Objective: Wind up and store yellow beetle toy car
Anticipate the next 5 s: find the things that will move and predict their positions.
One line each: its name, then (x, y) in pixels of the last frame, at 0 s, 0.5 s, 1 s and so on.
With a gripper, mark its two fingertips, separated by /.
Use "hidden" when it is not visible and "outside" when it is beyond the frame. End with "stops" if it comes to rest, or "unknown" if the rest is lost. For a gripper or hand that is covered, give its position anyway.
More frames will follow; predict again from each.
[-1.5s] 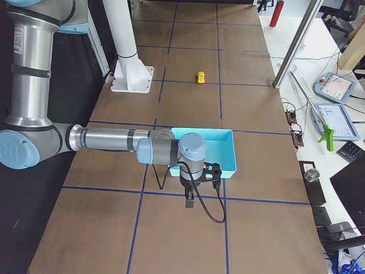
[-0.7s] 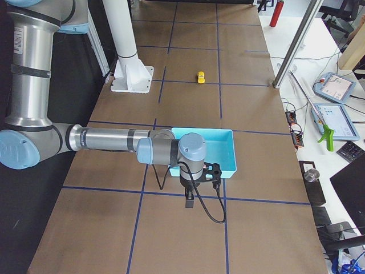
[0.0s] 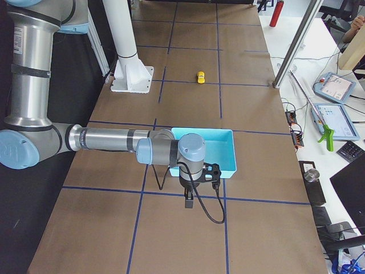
right gripper: outside outside outside (182, 46)/(195, 47) (184, 57)/(198, 56) (188, 61)/(202, 62) (194, 65)/(208, 67) (197, 74)/(211, 75) (197, 75)/(211, 76) (197, 76)/(210, 77) (195, 78)/(209, 78)

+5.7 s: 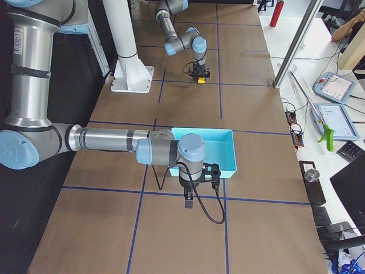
left gripper: (188, 207)/(189, 192) (188, 207)/(189, 192) (188, 207)/(189, 192) (188, 207)/(189, 192) (188, 207)/(189, 192) (188, 207)/(189, 192) (188, 207)/(189, 192) (188, 207)/(189, 192) (191, 207)/(191, 192) (195, 205)/(196, 191) (199, 204)/(200, 190)
right gripper: (193, 80)/(206, 81) (195, 79)/(206, 80) (197, 78)/(205, 79) (198, 80)/(206, 80) (198, 81)/(206, 81) (198, 81)/(206, 81) (198, 81)/(206, 81) (198, 81)/(206, 81) (199, 80)/(207, 80) (199, 77)/(207, 77) (199, 75)/(207, 75)

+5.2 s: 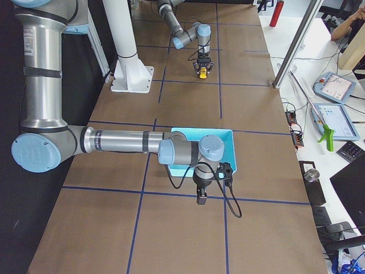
yellow beetle toy car: (203, 73) (203, 71) (203, 80) (204, 108) (204, 128) stops
left gripper: (201, 204)/(202, 190) (198, 203)/(199, 189) (197, 203)/(197, 188) (196, 203)/(197, 188) (200, 195)/(202, 181) (214, 169)/(216, 156) (220, 146)/(219, 134) (222, 126)/(214, 115) (222, 112)/(208, 103) (216, 117)/(201, 111) (211, 122)/(194, 120)
right gripper: (199, 74)/(207, 74) (199, 73)/(207, 73) (198, 72)/(207, 72) (197, 72)/(208, 73) (197, 72)/(210, 72) (199, 70)/(212, 70) (204, 60)/(217, 60) (211, 46)/(223, 44) (216, 37)/(227, 34) outside outside

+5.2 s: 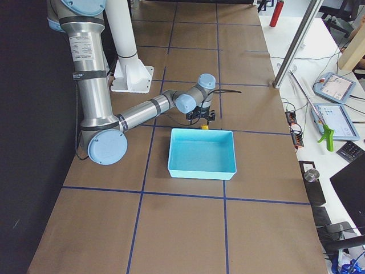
yellow beetle toy car: (204, 130) (204, 130) (204, 130) (204, 130) (204, 130) (204, 130) (205, 122) (207, 115) (206, 125) (203, 146) (200, 155)
left gripper: (208, 124)/(191, 123) (211, 126)/(194, 125) (213, 128)/(197, 127) (214, 130)/(198, 129) (212, 131)/(197, 131) (208, 130)/(200, 130) (210, 122)/(201, 122) (212, 114)/(203, 114) (211, 124)/(202, 123) (208, 144)/(199, 144) (205, 153)/(195, 152)

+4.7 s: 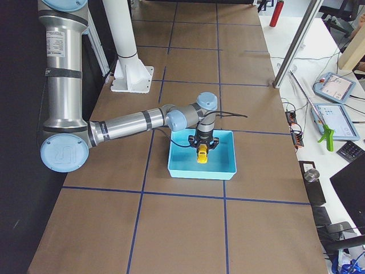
yellow beetle toy car: (202, 154) (198, 155) (196, 156) (194, 156) (194, 156) (194, 156) (194, 156) (194, 156) hidden hidden hidden
left gripper: (207, 152)/(197, 152) (204, 153)/(194, 153) (204, 153)/(191, 153) (205, 153)/(188, 152) (208, 153)/(193, 146) (212, 152)/(199, 141) (210, 169)/(203, 155) (205, 196)/(205, 182) (204, 200)/(204, 186) (202, 204)/(203, 189) (202, 205)/(203, 191)

